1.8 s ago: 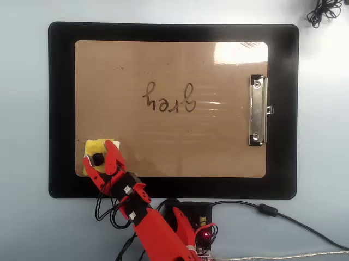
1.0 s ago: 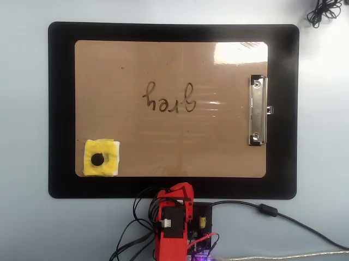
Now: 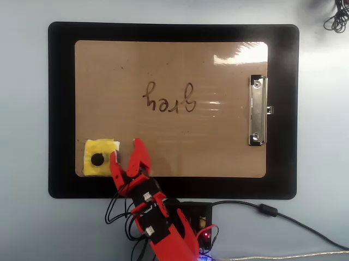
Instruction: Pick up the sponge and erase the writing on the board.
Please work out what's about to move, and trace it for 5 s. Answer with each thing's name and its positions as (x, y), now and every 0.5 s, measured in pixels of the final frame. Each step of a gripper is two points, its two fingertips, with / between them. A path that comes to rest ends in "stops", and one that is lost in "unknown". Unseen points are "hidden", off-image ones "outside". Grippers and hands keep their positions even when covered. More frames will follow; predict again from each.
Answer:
yellow sponge with black knob: (101, 158) (101, 158) (101, 158) (101, 157) (108, 153) (139, 133) (171, 113) (186, 99) (191, 90) (194, 83) (188, 84)
red robot gripper: (114, 152)/(136, 139) (99, 154)/(120, 139) (86, 157)/(106, 140) (86, 159)/(105, 142) (94, 156)/(110, 140) (128, 130)/(143, 121) (163, 104)/(176, 101) (180, 88)/(193, 87) (187, 77)/(198, 77) (191, 69)/(201, 69) (185, 70)/(196, 70)

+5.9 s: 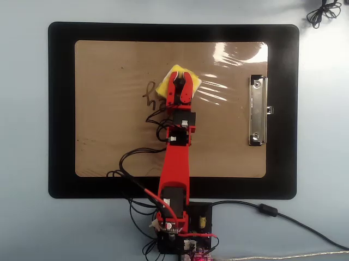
yellow sponge with black knob: (178, 87) (165, 131) (160, 134) (157, 126) (157, 105) (157, 83) (152, 68) (119, 121) (92, 153) (88, 152) (91, 156)
red robot gripper: (174, 72)/(185, 72) (160, 118)/(170, 117) (154, 121)/(165, 119) (151, 114)/(161, 112) (151, 92)/(162, 91) (151, 70)/(162, 69) (146, 55)/(156, 54) (110, 110)/(120, 106) (80, 144)/(90, 138) (85, 133)/(100, 128) (106, 120)/(129, 116)

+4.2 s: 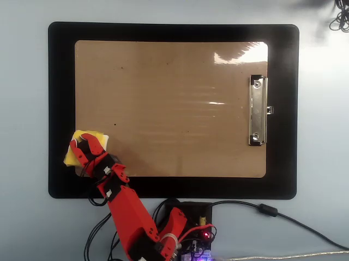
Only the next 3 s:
yellow sponge with black knob: (86, 150) (89, 154) (92, 157) stops
red robot gripper: (73, 141)/(83, 134) (94, 128)/(112, 123) (127, 126)/(152, 121) (187, 179)/(200, 177) (186, 181)/(199, 179) (184, 188)/(196, 186) (182, 192)/(195, 190)

